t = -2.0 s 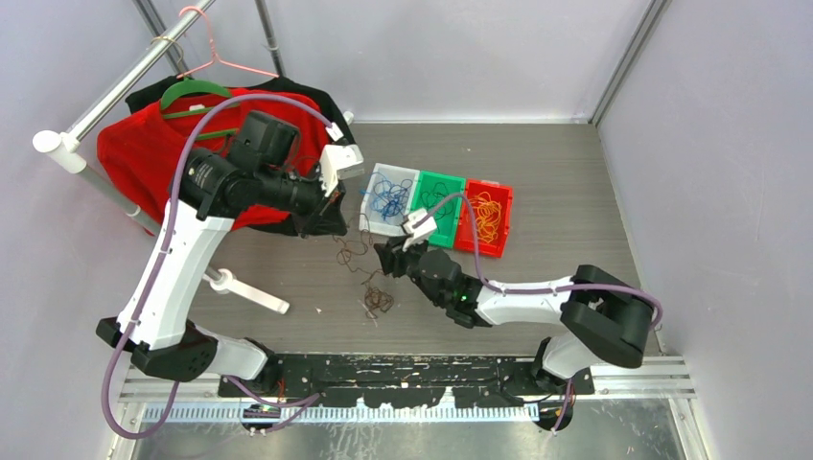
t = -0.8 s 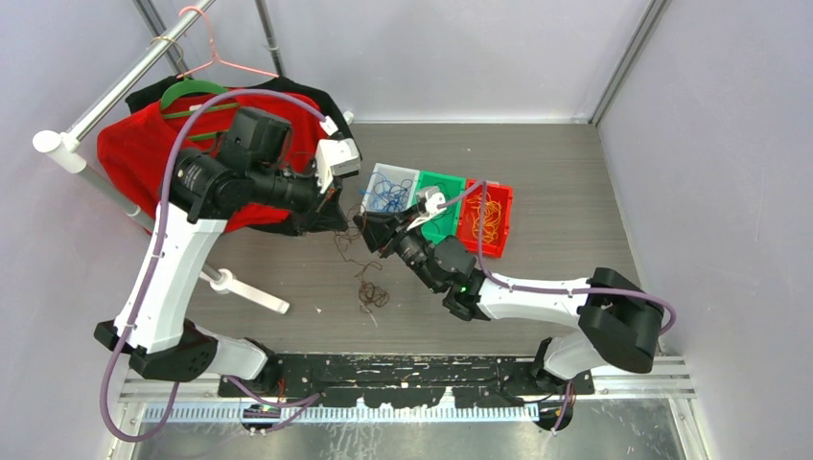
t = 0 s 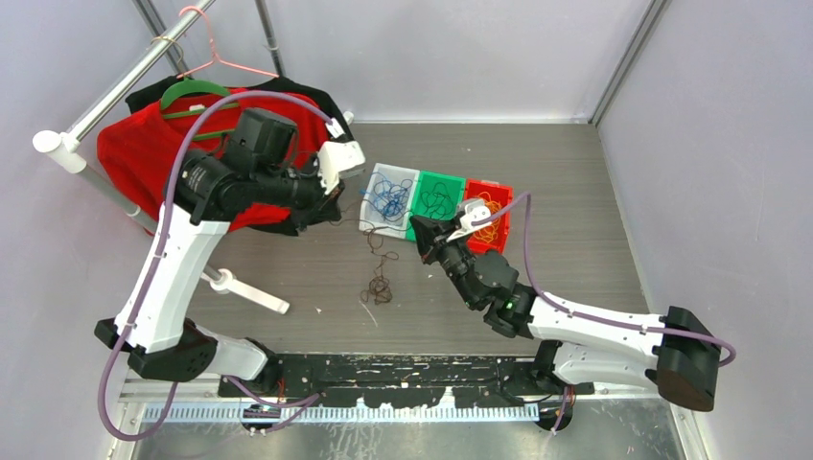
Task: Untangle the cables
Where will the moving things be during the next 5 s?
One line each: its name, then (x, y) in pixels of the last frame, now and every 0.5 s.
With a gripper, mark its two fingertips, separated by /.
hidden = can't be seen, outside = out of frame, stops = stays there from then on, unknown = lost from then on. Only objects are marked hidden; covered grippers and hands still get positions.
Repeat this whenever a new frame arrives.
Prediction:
brown cable: (375, 248) (348, 234) (352, 223) (345, 206) (319, 168) (271, 119) (231, 67) (301, 75) (322, 97) (340, 116) (369, 133)
brown cable: (377, 290) (366, 279) (364, 280) (365, 278) (371, 274) (388, 283) (415, 278) (412, 287) stops
robot's left gripper: (341, 214)/(341, 215) (336, 197)/(337, 198) (348, 187)/(349, 188) (345, 177)/(346, 178) (284, 112)/(286, 113) (188, 18)/(191, 19) outside (275, 48)/(276, 50) (302, 68)/(304, 69) (307, 80)/(308, 82) (337, 94)/(339, 95)
robot's right gripper: (413, 216)/(415, 215) (412, 226)/(429, 217) (341, 261)/(360, 236) (350, 261)/(363, 249) (363, 280)/(374, 270) (391, 292)/(394, 291) (421, 289)/(423, 288) (402, 281)/(412, 272) (384, 263)/(401, 247) (345, 226)/(357, 216) (379, 188)/(394, 183)

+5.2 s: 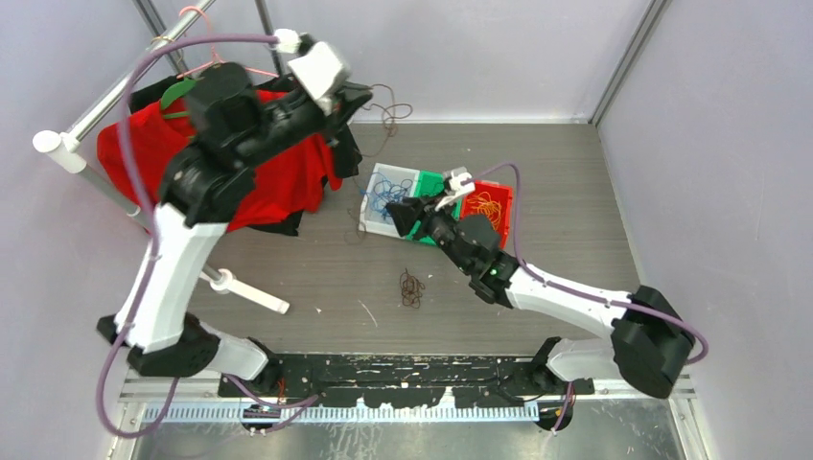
brown cable: (381, 140) (440, 137) (444, 150) (444, 170) (437, 202) stops
robot's left gripper: (371, 90)/(372, 91) (425, 102)/(426, 103) (442, 119)/(443, 120) (435, 155)/(436, 156) (431, 197)/(432, 198) (436, 193)/(443, 208) (403, 184)/(414, 220) (337, 237)/(353, 265) (339, 232)/(357, 257) (339, 226)/(358, 249) (336, 224)/(357, 245)
robot's right gripper: (388, 203)/(403, 198) (456, 215)/(473, 215) (486, 217)/(504, 219) (490, 219)/(508, 221) (492, 220)/(508, 223) (487, 217)/(504, 218) (453, 218)/(476, 215) (410, 276)/(425, 269) (405, 266)/(405, 266) (391, 237)/(395, 235) (407, 282)/(420, 276)

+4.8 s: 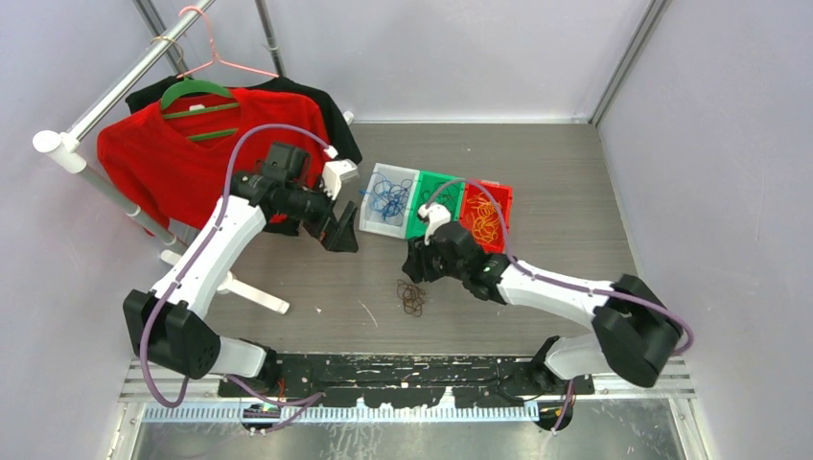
brown cable: (410, 297) (414, 309) (414, 309) (415, 310) (416, 313) (418, 306) (418, 306) (414, 303) (402, 300) (392, 284) (381, 263)
robot's left gripper: (337, 227)/(358, 248) (333, 226)/(355, 246) (332, 230)/(353, 252) (331, 233)/(351, 254) (327, 236)/(348, 257) (328, 233)/(348, 254) (334, 236)/(352, 256) (333, 235)/(351, 256) (331, 236)/(350, 257) (330, 237)/(349, 258) (340, 244)/(356, 263)
robot's right gripper: (404, 269)/(418, 262) (408, 280)/(409, 280) (390, 249)/(390, 249) (388, 273)/(401, 266) (406, 298)/(411, 295) (408, 280)/(408, 280) (406, 276)/(421, 269) (426, 307)/(434, 304) (409, 307)/(420, 302) (404, 298)/(404, 298) (388, 269)/(388, 269)

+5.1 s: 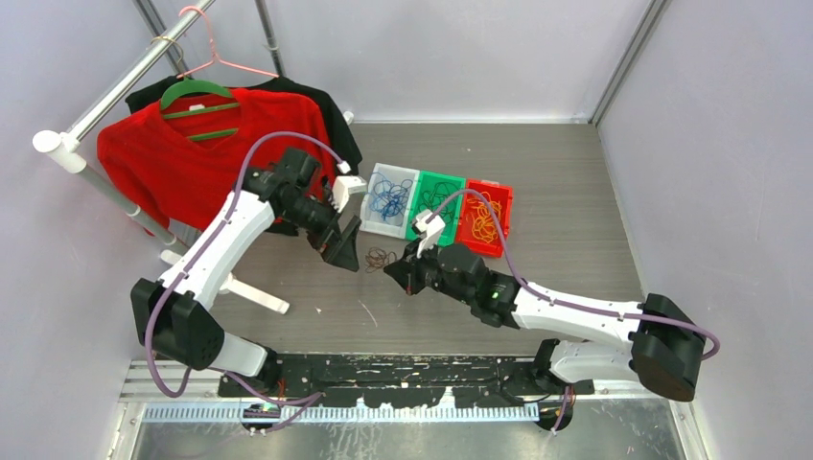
brown cable: (380, 259) (374, 263) (373, 255) (364, 255) (352, 254) (349, 259) (354, 256) (368, 260) (381, 271) stops
robot's left gripper: (344, 248)/(359, 268) (356, 257)/(364, 275) (356, 260)/(357, 261) (355, 245)/(355, 245) (352, 237)/(352, 238) (352, 241)/(353, 242) (357, 247)/(357, 248) (352, 237)/(353, 238) (343, 227)/(343, 228) (342, 258)/(355, 272) (369, 261)/(378, 275)
robot's right gripper: (386, 268)/(386, 268) (377, 271)/(377, 271) (388, 258)/(388, 258) (398, 254)/(398, 254) (389, 257)/(406, 247) (356, 257)/(373, 240) (350, 245)/(369, 229) (367, 255)/(385, 243) (405, 267)/(420, 260) (412, 268)/(428, 262) (424, 262)/(437, 259)

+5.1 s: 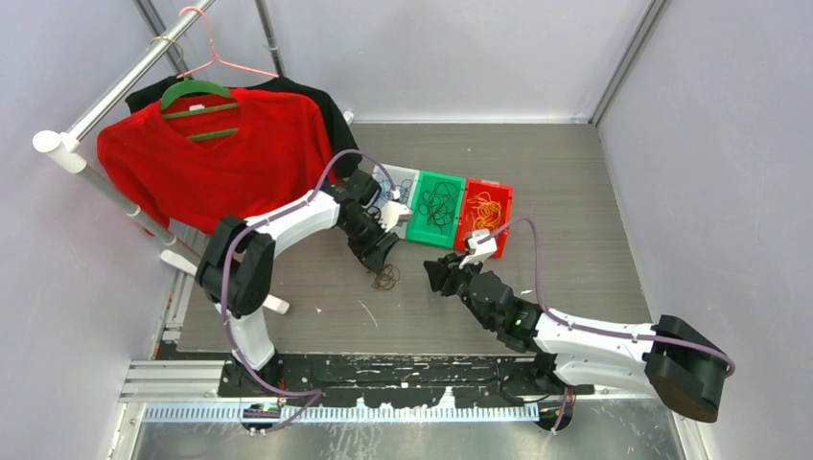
brown cable: (385, 276) (384, 273) (371, 266) (364, 259) (368, 249) (390, 254) (393, 233) (390, 203) (432, 200) stops
robot's left gripper: (372, 260)/(380, 272) (381, 258)/(382, 258) (370, 246)/(371, 246) (371, 242)/(372, 242) (371, 246)/(371, 247) (362, 224)/(362, 225) (361, 204)/(362, 205) (399, 180)/(400, 181) (420, 157)/(420, 158) (432, 164)/(433, 165) (447, 183)/(448, 184)
robot's right gripper: (425, 262)/(437, 259) (416, 269)/(434, 263) (381, 255)/(400, 244) (369, 264)/(386, 252) (374, 242)/(391, 234) (399, 254)/(412, 250) (428, 256)/(440, 254) (438, 197)/(451, 196) (466, 201)/(482, 202) (487, 215)/(500, 218) (490, 215)/(503, 217)

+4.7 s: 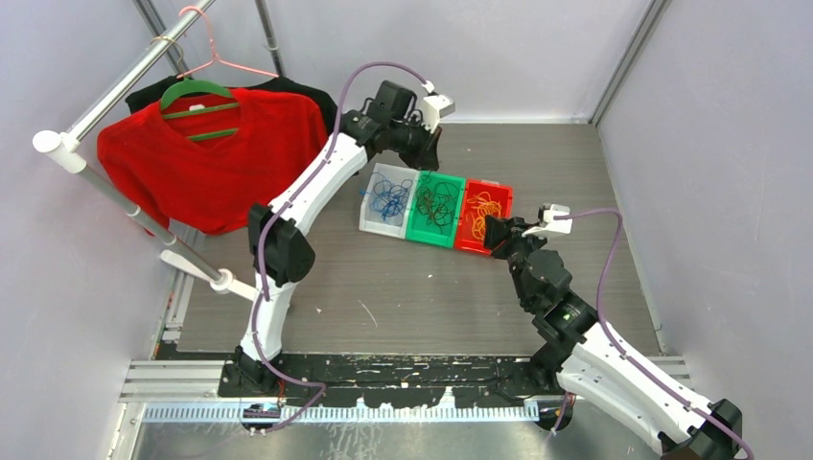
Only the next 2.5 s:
robot's left gripper: (438, 167)/(439, 167) (446, 197)/(447, 197) (431, 203)/(444, 215) (404, 176)/(426, 202) (283, 225)/(314, 233) (279, 236)/(310, 239)
robot's right gripper: (488, 216)/(501, 218) (489, 216)/(502, 218) (488, 218)/(501, 220) (481, 209)/(516, 214) (532, 208)/(569, 226) (563, 224)/(593, 247)

